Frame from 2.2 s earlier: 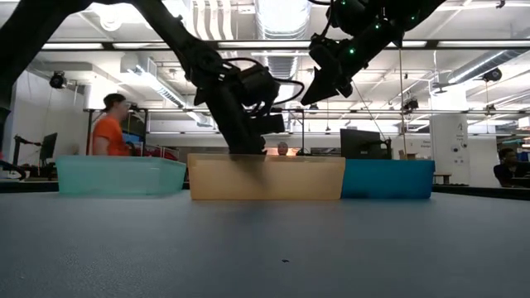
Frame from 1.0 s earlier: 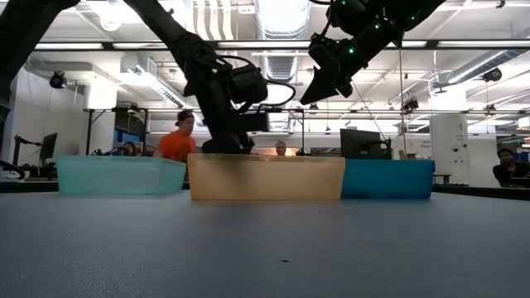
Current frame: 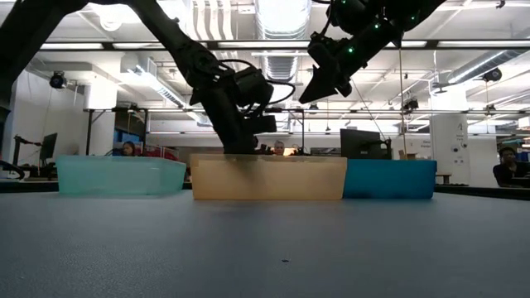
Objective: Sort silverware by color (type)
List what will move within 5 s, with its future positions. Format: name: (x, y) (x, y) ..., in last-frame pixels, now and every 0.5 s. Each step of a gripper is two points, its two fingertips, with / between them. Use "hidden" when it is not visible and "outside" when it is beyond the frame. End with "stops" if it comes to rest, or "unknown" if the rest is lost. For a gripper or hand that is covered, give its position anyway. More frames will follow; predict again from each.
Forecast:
robot's left gripper: (261, 184)/(261, 184) (265, 163)/(265, 163) (253, 173)/(253, 173) (249, 185)/(249, 185) (254, 181)/(254, 181) (246, 176)/(246, 176) (235, 189)/(235, 189) stops

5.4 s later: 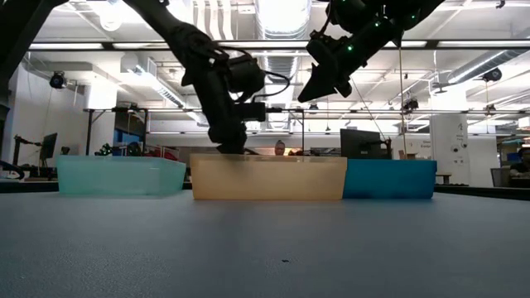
robot's left gripper: (244, 173)/(244, 173) (241, 136)/(241, 136) (181, 134)/(181, 134) (147, 158)/(147, 158) (132, 173)/(132, 173) (127, 182)/(127, 182) (128, 182)/(128, 182) (132, 181)/(135, 183) (131, 185)/(134, 186) stops
robot's right gripper: (299, 100)/(299, 100) (299, 100)/(299, 100) (297, 107)/(298, 107) (292, 111)/(292, 111) (294, 110)/(294, 110) stops

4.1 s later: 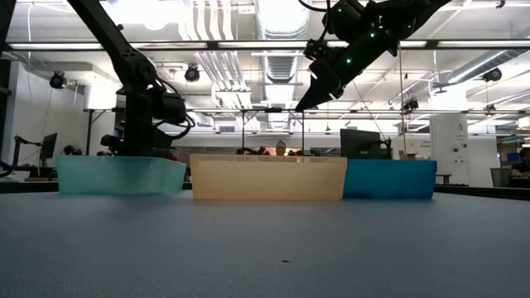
robot's left gripper: (132, 185)/(135, 186) (130, 183)/(134, 185) (126, 185)/(130, 187) (123, 185)/(127, 187) (123, 184)/(127, 186) (126, 182)/(131, 183) (131, 183)/(135, 185) (136, 181)/(140, 182) (148, 179)/(152, 180) (146, 183)/(150, 184) (144, 188)/(148, 188)

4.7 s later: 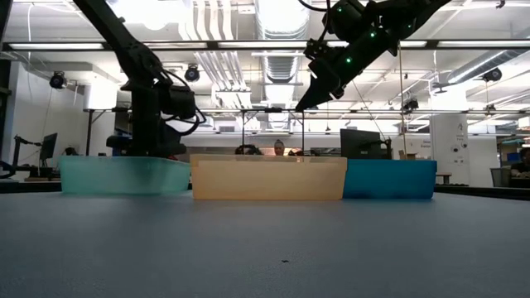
robot's left gripper: (144, 184)/(148, 185) (144, 189)/(147, 189) (146, 189)/(146, 189) (147, 173)/(147, 173) (126, 172)/(126, 172) (120, 178)/(120, 178) (120, 178)/(120, 178) (117, 175)/(124, 178) (145, 166)/(152, 167) (157, 172)/(164, 172) (157, 174)/(163, 175)

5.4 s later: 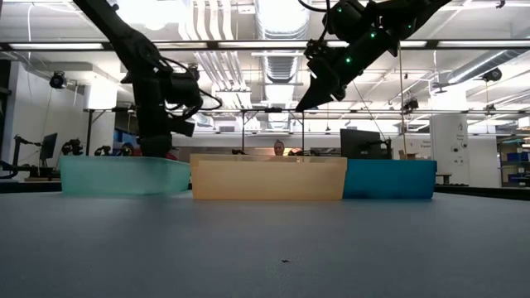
robot's left gripper: (159, 176)/(159, 176) (161, 186)/(161, 186) (168, 183)/(168, 183) (161, 183)/(161, 183) (168, 182)/(168, 182) (165, 186)/(165, 186) (161, 181)/(161, 181) (162, 162)/(162, 162) (161, 166)/(161, 166) (159, 171)/(159, 171) (159, 172)/(159, 172)
robot's right gripper: (297, 109)/(297, 109) (295, 106)/(295, 106) (294, 104)/(295, 104) (294, 104)/(295, 104) (294, 104)/(295, 104) (294, 104)/(295, 104) (295, 104)/(295, 104) (295, 105)/(295, 105) (305, 116)/(305, 116) stops

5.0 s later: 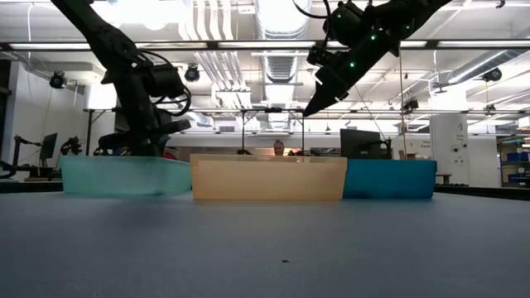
robot's left gripper: (159, 172)/(159, 172) (162, 170)/(167, 169) (151, 172)/(161, 171) (157, 161)/(162, 161) (180, 114)/(181, 114) (173, 59)/(172, 57) (144, 41)/(143, 39) (139, 52)/(138, 49) (141, 61)/(140, 59) stops
robot's right gripper: (304, 115)/(304, 115) (304, 115)/(304, 115) (303, 114)/(303, 114) (301, 112)/(302, 112) (303, 102)/(303, 102) (351, 77)/(351, 78) (394, 85)/(394, 85) (408, 101)/(408, 101) (405, 108)/(405, 108) (404, 109)/(404, 109) (405, 99)/(405, 99)

